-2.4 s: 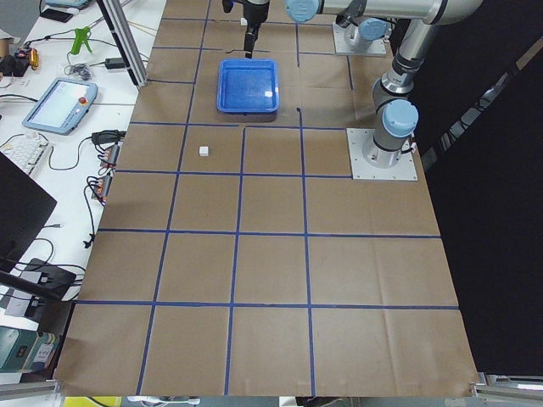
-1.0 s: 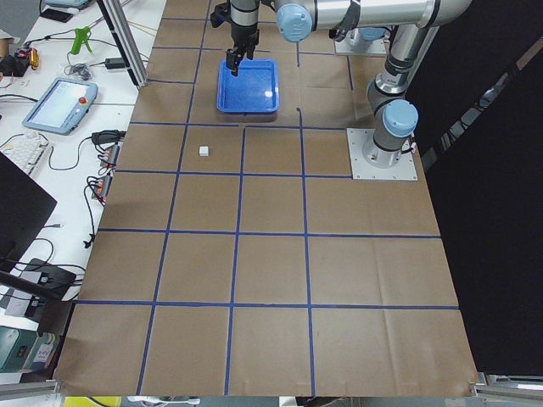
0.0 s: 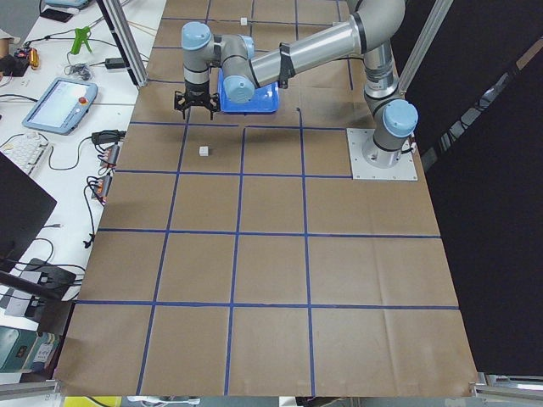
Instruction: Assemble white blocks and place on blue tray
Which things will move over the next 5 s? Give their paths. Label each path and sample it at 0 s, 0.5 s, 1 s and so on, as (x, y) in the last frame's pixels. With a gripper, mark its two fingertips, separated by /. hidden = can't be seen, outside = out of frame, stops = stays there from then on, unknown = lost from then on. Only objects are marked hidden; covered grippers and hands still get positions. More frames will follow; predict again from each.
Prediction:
white block: (204, 151) (204, 151) (204, 151) (204, 151) (204, 151) (204, 151) (204, 151) (204, 151) (204, 151) (203, 146) (207, 136)
robot's left gripper: (187, 117)/(211, 118) (176, 130)/(199, 135) (176, 136)/(198, 142) (180, 142)/(202, 147) (186, 145)/(208, 148) (190, 147)/(211, 149) (190, 145)/(212, 147) (192, 146)/(214, 149) (195, 149)/(213, 150) (199, 148)/(207, 149) (207, 112)/(216, 112)
robot's right gripper: outside outside outside outside (245, 5)/(228, 3) (249, 16)/(233, 15) (251, 19)/(235, 18) (254, 21)/(238, 20) stops

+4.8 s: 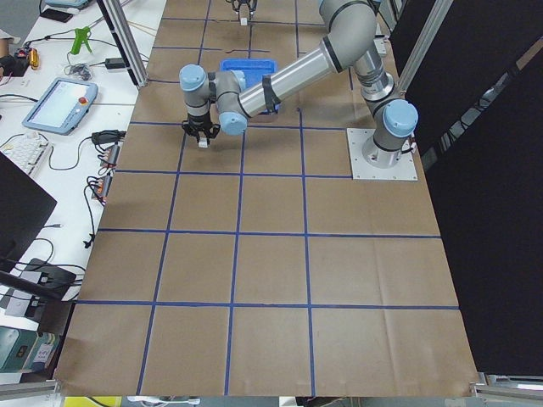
white block: (203, 142) (215, 122) (227, 103) (236, 88) (238, 90) stops
white block: (243, 21) (242, 16) (240, 11) (238, 8) hidden hidden hidden hidden (238, 59) (238, 67) (238, 74)
robot's left gripper: (203, 129)/(212, 130) (216, 89)/(224, 90) (225, 79)/(233, 80) (235, 90)/(243, 90) (235, 90)/(249, 91) (231, 79)/(251, 80) (237, 69)/(260, 67) (252, 63)/(273, 54) (257, 65)/(272, 50) (257, 70)/(265, 53) (253, 69)/(258, 51)
robot's right gripper: (251, 22)/(241, 22) (249, 22)/(243, 22) (246, 17)/(240, 16) (243, 9)/(237, 8) (248, 14)/(241, 13) (252, 23)/(245, 22) (251, 33)/(244, 33) (246, 46)/(239, 45) (244, 62)/(237, 61) (244, 75)/(237, 74) (242, 78)/(235, 77)

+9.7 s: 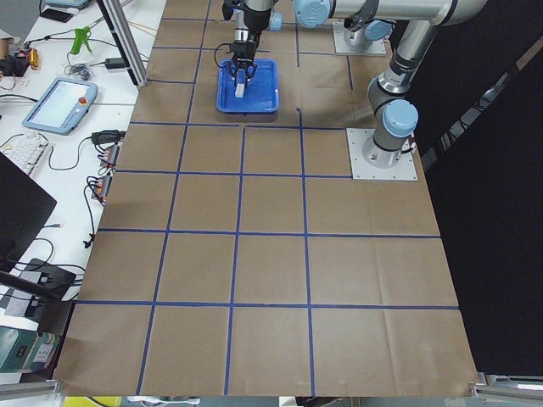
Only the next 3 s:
robot's right gripper: (247, 88)/(237, 87) (251, 86)/(232, 84) (248, 82)/(230, 79) (247, 68)/(229, 65) (249, 41)/(232, 38) (259, 9)/(244, 4) outside

